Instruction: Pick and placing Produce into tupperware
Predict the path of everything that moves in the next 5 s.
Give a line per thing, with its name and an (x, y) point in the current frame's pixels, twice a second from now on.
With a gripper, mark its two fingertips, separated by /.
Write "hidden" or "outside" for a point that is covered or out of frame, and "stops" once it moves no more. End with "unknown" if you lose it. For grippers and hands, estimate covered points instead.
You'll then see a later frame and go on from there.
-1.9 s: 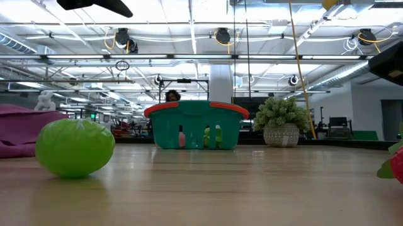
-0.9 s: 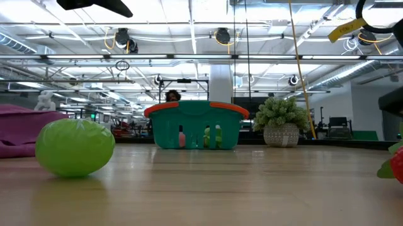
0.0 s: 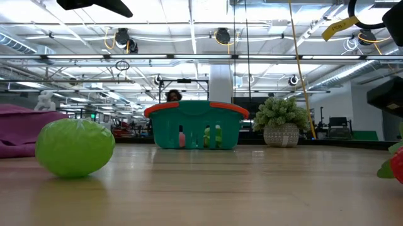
brown toy kiwi: hidden hidden hidden hidden hidden hidden (279, 50) (216, 45) (209, 69) (210, 94) (210, 119)
robot's left gripper: (133, 15)/outside (133, 15)/outside (133, 15)/outside (133, 15)/outside (133, 15)/outside (133, 15)/outside (133, 15)/outside (129, 36)/(147, 11) (139, 47)/(157, 30) stops
robot's right gripper: outside outside outside outside outside outside/(379, 91) (268, 35)/(251, 48) (210, 33)/(210, 39) (200, 72)/(201, 76) (201, 106)/(202, 108) (206, 111)/(208, 113)

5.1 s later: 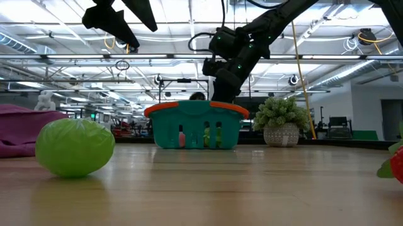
brown toy kiwi: (210, 124) (207, 129) (204, 134) (201, 138) stops
robot's left gripper: (140, 47)/(157, 31) (140, 47)/(157, 31) (140, 47)/(157, 31) (140, 47)/(157, 31) (140, 47)/(157, 31) (139, 47)/(156, 31) (141, 41)/(162, 14) (157, 39)/outside (151, 43)/(170, 8) (108, 29)/outside (78, 14)/outside
robot's right gripper: (208, 112)/(209, 114) (210, 117)/(211, 118) (206, 115)/(207, 116) (207, 117)/(209, 116) (199, 111)/(200, 109) (204, 57)/(204, 62) outside outside outside/(315, 38) outside/(312, 15) outside/(280, 53)

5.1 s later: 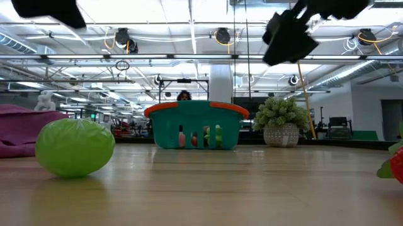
green toy cabbage: (75, 148) (75, 148) (75, 148) (75, 148) (76, 148) (78, 147) (81, 147) stops
robot's left gripper: (83, 27)/outside (61, 121)/(50, 99) (76, 119)/(65, 88) (74, 124)/(62, 103) (80, 123)/(73, 97) (70, 155)/(59, 147) (79, 156)/(72, 149) (90, 154)/(86, 147) (91, 153)/(89, 147) (88, 154)/(86, 148) (88, 154)/(85, 148)
robot's right gripper: (307, 7)/(269, 57) (213, 41)/(209, 64) outside/(204, 27) outside/(204, 26) outside/(204, 19) outside/(205, 19) outside/(205, 19) outside/(205, 20) outside/(205, 20) outside/(205, 20) outside/(206, 17)

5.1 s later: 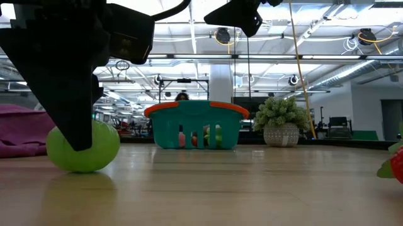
green toy cabbage: (83, 146) (83, 146) (83, 146) (83, 146) (86, 147) (104, 120) (133, 75) (161, 70) (177, 79) (186, 95) (181, 122)
robot's left gripper: (86, 155)/(82, 148) (82, 156)/(73, 149) (89, 154)/(88, 148) (89, 153)/(89, 148) (94, 150)/(95, 147) (95, 137)/(96, 130) (125, 83)/(130, 75) (163, 70)/(171, 69) (177, 81)/(185, 78) (185, 103)/(193, 100) (186, 102)/(196, 99)
robot's right gripper: outside/(206, 17) outside/(206, 17) outside/(205, 17) outside/(205, 16) outside/(200, 7) outside/(200, 6) outside outside stops

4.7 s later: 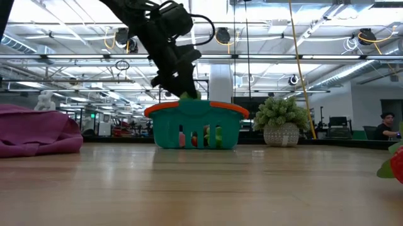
green toy cabbage: (190, 99) (175, 137) stops
robot's left gripper: (188, 102)/(195, 99) (185, 103)/(197, 98) (177, 107)/(189, 103) (163, 90)/(175, 85) (137, 64)/(144, 51) (124, 47)/(129, 28) (116, 38)/(119, 15) stops
robot's right gripper: outside outside outside outside outside outside outside/(388, 94) outside outside/(402, 144) outside/(387, 174) outside/(380, 177)

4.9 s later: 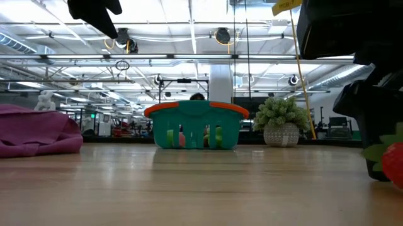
red toy strawberry: (399, 162) (396, 162) (392, 163) (363, 140) (307, 95) (236, 39) (213, 45) (213, 79) hidden hidden hidden
robot's right gripper: outside/(383, 177) outside/(373, 176) outside/(374, 174) (357, 150)/(344, 160) (321, 77)/(311, 96) (233, 30)/(232, 43) (208, 39)/(210, 45) (209, 82)/(212, 86) (211, 106)/(214, 109) stops

